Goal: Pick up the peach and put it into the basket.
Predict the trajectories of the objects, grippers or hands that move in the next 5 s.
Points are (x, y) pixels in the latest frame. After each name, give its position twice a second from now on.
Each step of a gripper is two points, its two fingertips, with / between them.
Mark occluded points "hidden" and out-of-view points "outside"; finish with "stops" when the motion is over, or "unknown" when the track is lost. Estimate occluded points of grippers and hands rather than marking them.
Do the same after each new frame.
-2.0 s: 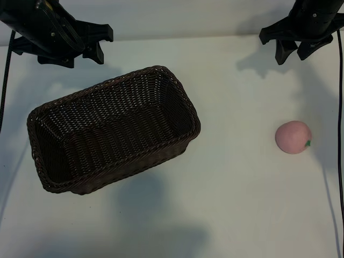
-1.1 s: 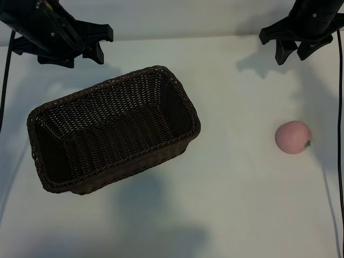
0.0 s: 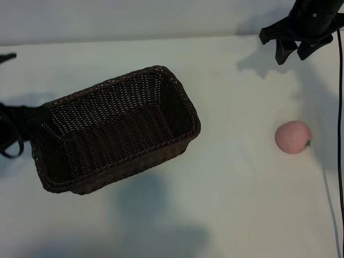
dark brown wicker basket: (113, 130) (113, 130) (113, 130) (122, 126) (143, 123) (146, 93) (147, 79) (161, 85) (175, 92) stops
robot's left gripper: outside/(30, 136) (31, 155)/(55, 143) (44, 158)/(60, 150) (54, 153)/(59, 151) (82, 148)/(85, 146) (78, 109)/(81, 107) (85, 80)/(88, 79) (117, 90)/(120, 89) (117, 94)/(128, 90) (89, 78)/(116, 71) (37, 68)/(69, 66)

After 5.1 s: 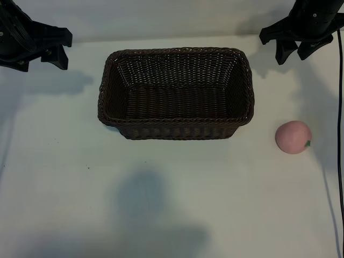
pink peach: (293, 137) (293, 137) (293, 137) (293, 137) (293, 137) (293, 137) (293, 137) (293, 137) (292, 136) (295, 122) (272, 98)
robot's left gripper: (32, 66)/(64, 64) (26, 80)/(57, 79) (29, 85)/(58, 83) (31, 77)/(60, 75) (32, 75)/(61, 72) (42, 68)/(70, 62) (42, 70)/(70, 65) stops
robot's right gripper: (279, 62)/(299, 58) (279, 62)/(299, 58) (275, 58)/(295, 56) (300, 32)/(322, 31) (304, 59)/(326, 58) (302, 67)/(323, 66) (300, 70)/(320, 69) (299, 115)/(318, 115) (292, 131)/(310, 132) (296, 136)/(297, 136) (297, 58)/(299, 58)

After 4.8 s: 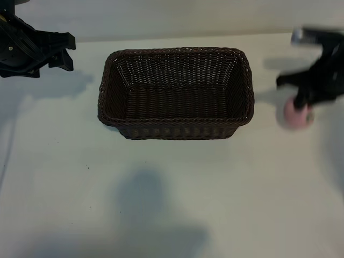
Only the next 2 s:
pink peach: (298, 112) (232, 76) (205, 88) (190, 105) (181, 112)
robot's right gripper: (297, 110)/(298, 110) (249, 46)/(251, 46) (196, 85)/(199, 84) (189, 80)/(211, 75) (276, 60)/(299, 59)

